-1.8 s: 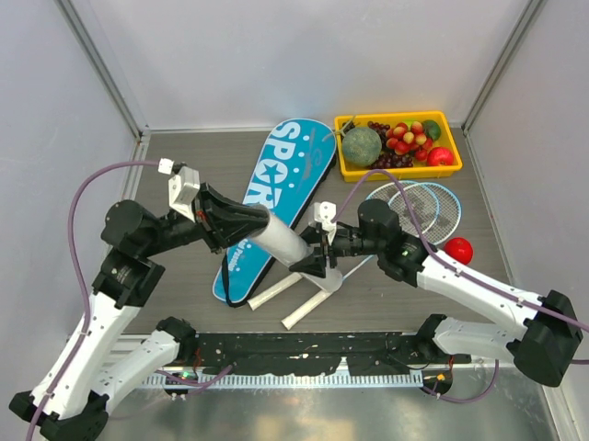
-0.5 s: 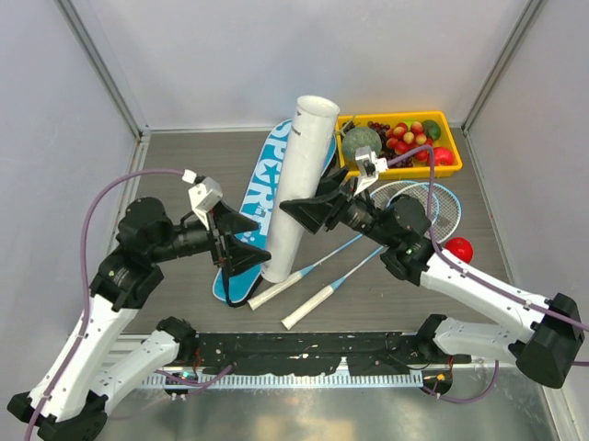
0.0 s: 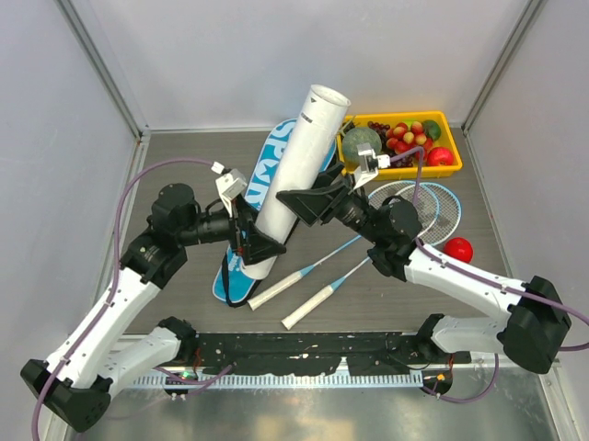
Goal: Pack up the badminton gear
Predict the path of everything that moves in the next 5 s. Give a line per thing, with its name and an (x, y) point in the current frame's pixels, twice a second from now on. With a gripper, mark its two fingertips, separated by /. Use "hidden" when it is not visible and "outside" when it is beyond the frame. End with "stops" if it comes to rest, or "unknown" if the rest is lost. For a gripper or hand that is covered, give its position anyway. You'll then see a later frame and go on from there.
white shuttlecock tube: (295, 184) (298, 185) (284, 170) (214, 171) (185, 186) (182, 199) stops
robot's left gripper: (275, 224)/(286, 247) (281, 227)/(289, 244) (267, 211)/(277, 224) (184, 187)/(206, 186) (173, 215)/(194, 214) (158, 209)/(190, 205) (200, 204)/(232, 207) (206, 214)/(238, 222) (233, 237)/(255, 243) (281, 272)/(298, 288) (313, 293)/(329, 310)
robot's right gripper: (278, 193)/(281, 180) (282, 195)/(286, 180) (293, 202)/(303, 183) (308, 209)/(328, 195) (332, 203)/(362, 196) (349, 213)/(379, 215) (350, 238)/(368, 246) (352, 257)/(367, 265) (353, 264)/(363, 270) (364, 266)/(366, 267) (366, 261)/(368, 263)

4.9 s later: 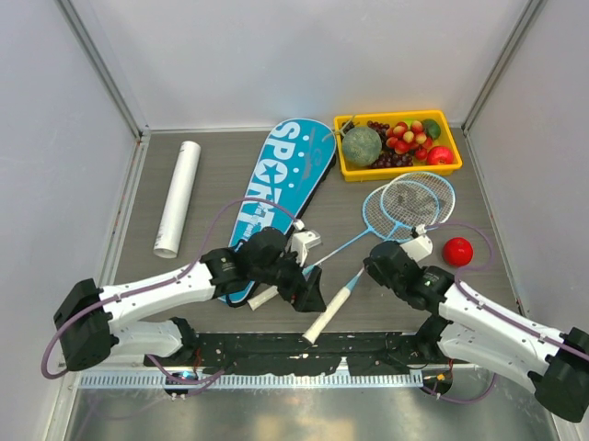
blue badminton racket: (377, 255) (375, 249) (372, 246) (355, 233) (349, 199) (344, 212) (352, 229) (356, 234) (354, 238) (341, 256) (344, 274)
robot's left gripper: (310, 291)/(326, 307) (319, 306)/(333, 324) (308, 313)/(314, 319) (290, 307)/(296, 313) (266, 264)/(290, 280) (254, 221)/(276, 232) (274, 236)/(289, 245) (274, 249)/(281, 253) (279, 250)/(279, 250) (274, 235)/(275, 235) (275, 231)/(276, 231)
robot's right gripper: (367, 262)/(368, 263) (363, 254)/(365, 255) (354, 253)/(360, 259) (339, 239)/(348, 247) (330, 222)/(330, 222) (335, 229)/(336, 229) (347, 246)/(348, 246) (351, 247)/(352, 247) (351, 248)/(352, 248) (337, 260)/(337, 260) (340, 277)/(341, 278)

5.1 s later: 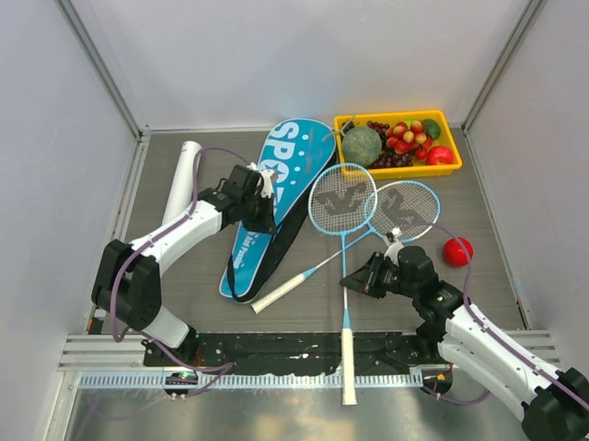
blue racket bag: (278, 203) (277, 207) (272, 213) (271, 218) (271, 220) (271, 220) (264, 223) stops
blue badminton racket: (345, 279) (330, 286) (302, 263) (280, 243) (274, 228) (272, 225) (265, 227) (261, 229) hidden hidden hidden
robot's left gripper: (275, 231)/(275, 231) (273, 236)/(274, 236) (271, 242)/(271, 242) (269, 250)/(269, 250) (268, 254)/(268, 254) (269, 253)/(269, 253) (260, 255)/(271, 256) (247, 257)/(266, 261) (250, 262)/(250, 262) (252, 253)/(253, 253) (246, 254)/(247, 254)
robot's right gripper: (342, 283)/(343, 283) (327, 286)/(328, 286) (299, 260)/(300, 260) (276, 236)/(277, 237) (270, 223)/(271, 224) (262, 226)/(264, 227) (256, 224)/(264, 228) (249, 233)/(260, 236) (254, 236)/(267, 243) (301, 235)/(317, 249) (318, 254)/(332, 268)

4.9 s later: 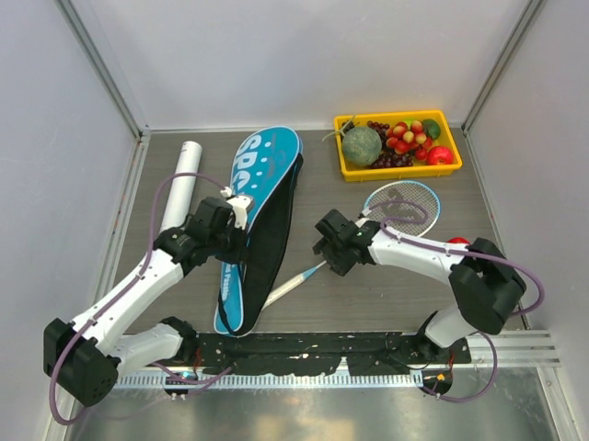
blue racket bag: (260, 223) (259, 226) (261, 226) (262, 227) (265, 228) (266, 228) (268, 229) (271, 230) stops
blue badminton racket: (347, 247) (347, 247) (351, 258) (356, 270) (358, 282) (358, 286) (352, 285) (351, 294) (344, 303) (342, 298) (323, 289)
robot's left gripper: (246, 254)/(247, 254) (243, 253)/(243, 253) (241, 253)/(241, 253) (248, 255)/(249, 256) (254, 253)/(255, 253) (257, 254)/(258, 254) (258, 255)/(259, 255) (262, 257)/(262, 257) (267, 256)/(267, 256) (268, 258)/(269, 258) (272, 260)/(272, 260)
robot's right gripper: (318, 254)/(332, 267) (323, 261)/(336, 272) (340, 274)/(342, 276) (349, 281)/(350, 282) (352, 305)/(353, 305) (354, 298)/(367, 304) (343, 293)/(353, 298) (348, 303)/(349, 303) (341, 311)/(342, 311) (344, 309)/(345, 309) (320, 295)/(321, 295)

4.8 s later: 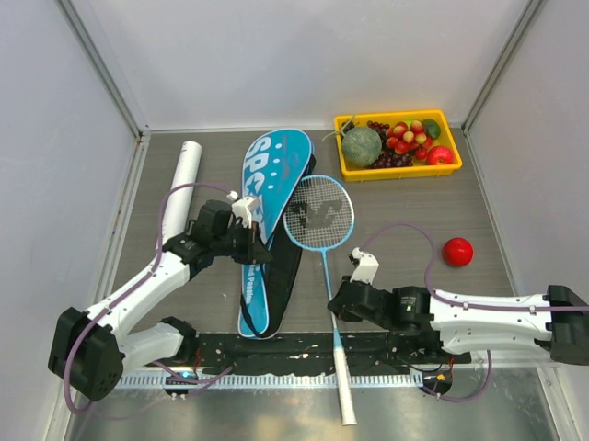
blue racket bag: (272, 225) (273, 230) (273, 234) (275, 239) (274, 238) (273, 240) (273, 243) (271, 244) (273, 242) (277, 228) (283, 221)
blue badminton racket: (330, 296) (308, 275) (287, 255) (280, 244) (275, 240) (273, 239) (271, 242) (270, 243) (271, 245) hidden hidden
robot's left gripper: (271, 257)/(271, 257) (272, 264)/(273, 264) (273, 266)/(273, 266) (273, 274)/(273, 274) (270, 269)/(270, 269) (269, 274)/(269, 274) (268, 273)/(268, 273) (264, 274)/(265, 274) (269, 272)/(272, 272) (271, 255)/(276, 255) (281, 245)/(286, 244)
robot's right gripper: (331, 306)/(332, 306) (298, 272)/(299, 272) (285, 255)/(287, 255) (282, 242)/(283, 242) (273, 239)/(275, 239) (276, 236)/(296, 237) (292, 228)/(311, 227) (289, 235)/(303, 234) (288, 223)/(289, 223) (285, 209)/(285, 209) (274, 189)/(274, 189)

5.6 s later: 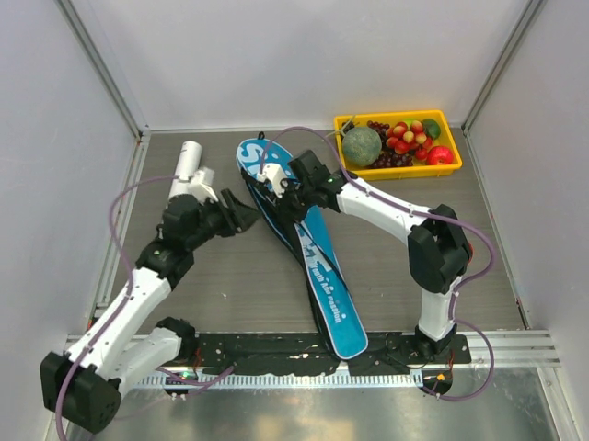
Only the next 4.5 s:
blue racket bag: (302, 239) (313, 247) (308, 250) (304, 252) (296, 253) (291, 240) (306, 246) (315, 250) stops
blue badminton racket: hidden hidden hidden hidden (295, 252) (294, 232) hidden hidden hidden hidden
blue badminton racket: hidden hidden hidden hidden (293, 255) (293, 238) hidden hidden hidden hidden
robot's left gripper: (248, 214)/(260, 211) (203, 194)/(220, 178) (215, 187)/(230, 172) (228, 184)/(235, 176) (221, 185)/(221, 185) (208, 187)/(208, 187) (218, 211)/(218, 210) (222, 208)/(222, 208) stops
robot's right gripper: (282, 220)/(282, 219) (294, 228)/(294, 228) (289, 233)/(289, 232) (284, 238)/(283, 237) (286, 229)/(286, 225) (283, 207)/(283, 206) (285, 237)/(284, 211) (249, 205)/(251, 201) (240, 233)/(243, 229) (243, 240)/(245, 237)

